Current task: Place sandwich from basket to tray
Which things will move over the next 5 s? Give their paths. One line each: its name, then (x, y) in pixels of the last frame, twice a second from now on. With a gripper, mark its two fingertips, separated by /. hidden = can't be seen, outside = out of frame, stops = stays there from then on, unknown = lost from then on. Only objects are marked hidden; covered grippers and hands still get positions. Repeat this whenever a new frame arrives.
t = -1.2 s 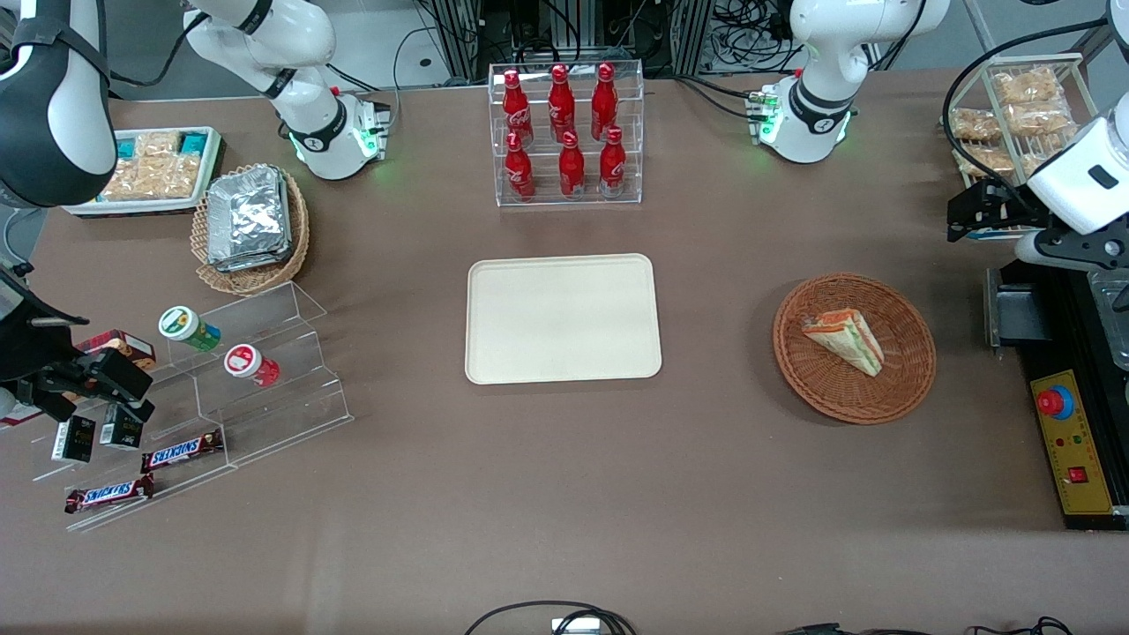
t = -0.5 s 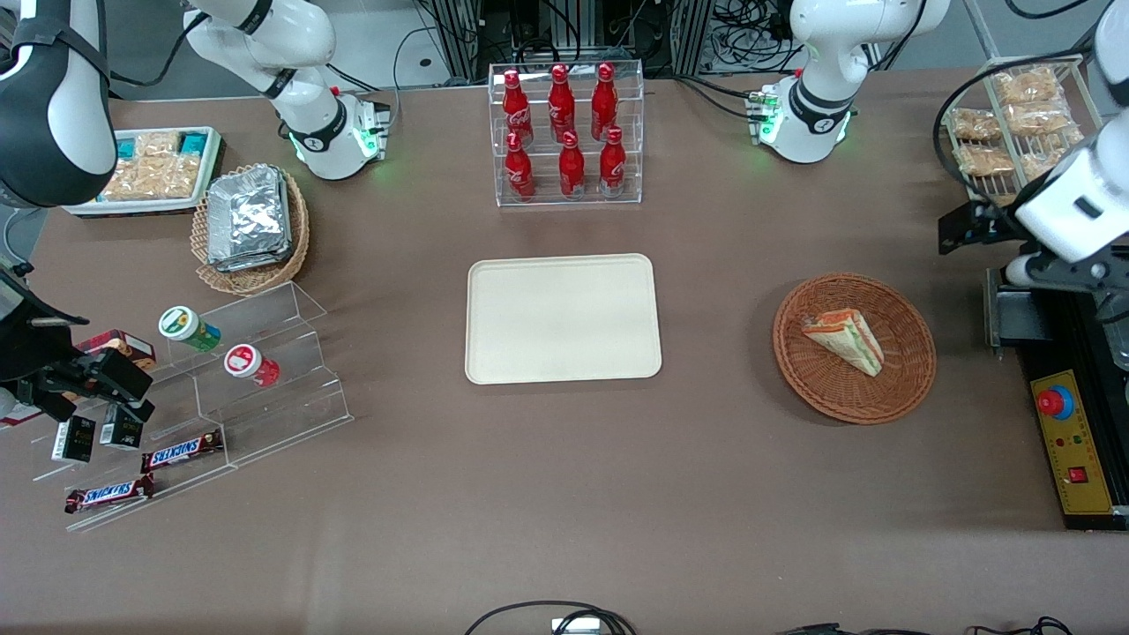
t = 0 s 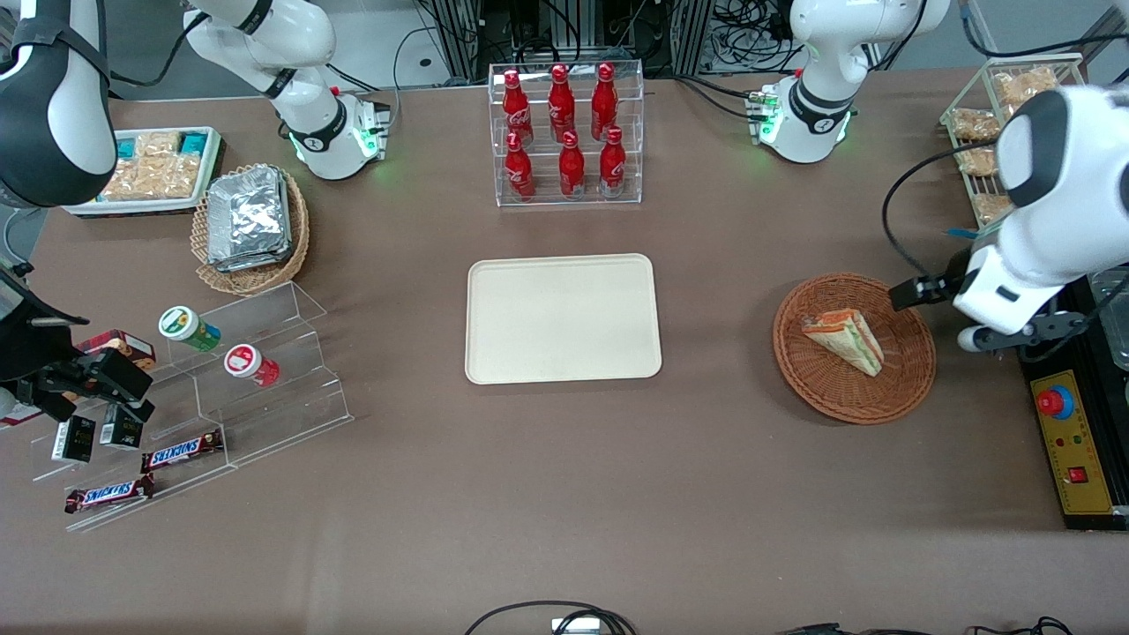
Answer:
wrapped triangular sandwich: (847, 339) (847, 339) (847, 339) (847, 339) (847, 339) (867, 340) (874, 341) (793, 344) (725, 338) (671, 324) (621, 310)
gripper: (898, 305)/(958, 293) (863, 330)/(907, 305) (851, 339)/(886, 308) (837, 343)/(867, 312) (830, 343)/(856, 314) (842, 337)/(852, 326) (870, 330)/(878, 324) (783, 326)/(793, 322) (713, 311)/(725, 309) (661, 303)/(672, 303) (613, 286)/(623, 287)

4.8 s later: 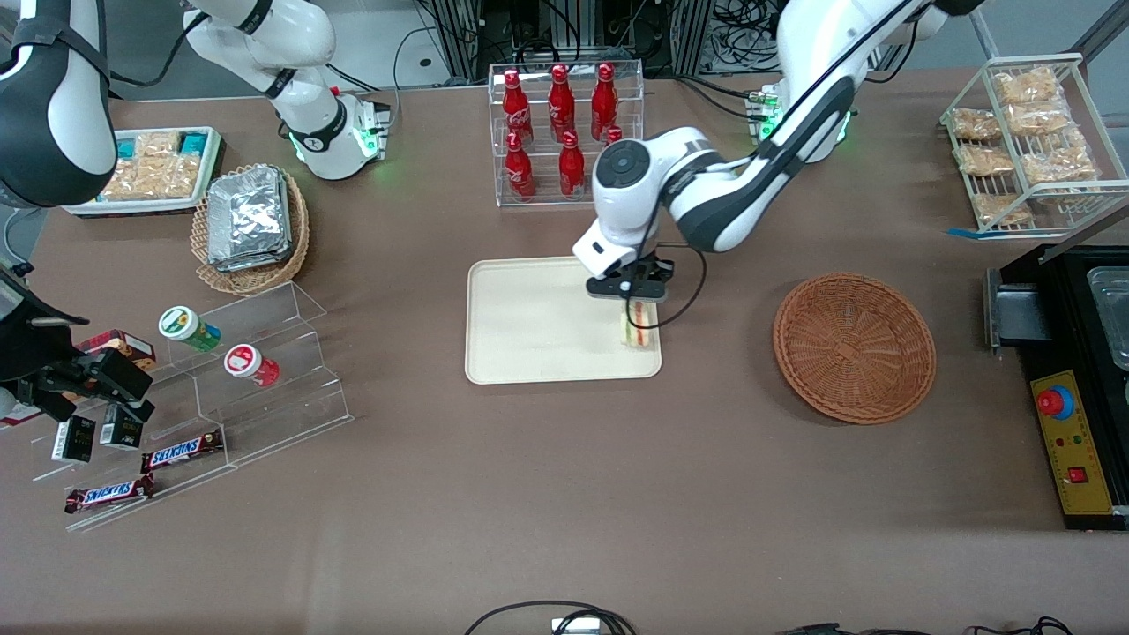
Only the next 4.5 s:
wrapped triangular sandwich: (640, 316) (613, 307) stops
gripper: (631, 290)/(641, 291) (606, 286)/(616, 287) (603, 285)/(619, 286) (589, 285)/(634, 286) (601, 319)/(649, 313) (659, 353)/(709, 333) (717, 370)/(767, 341) (770, 370)/(823, 340) (874, 327)/(940, 306) (920, 270)/(996, 270)

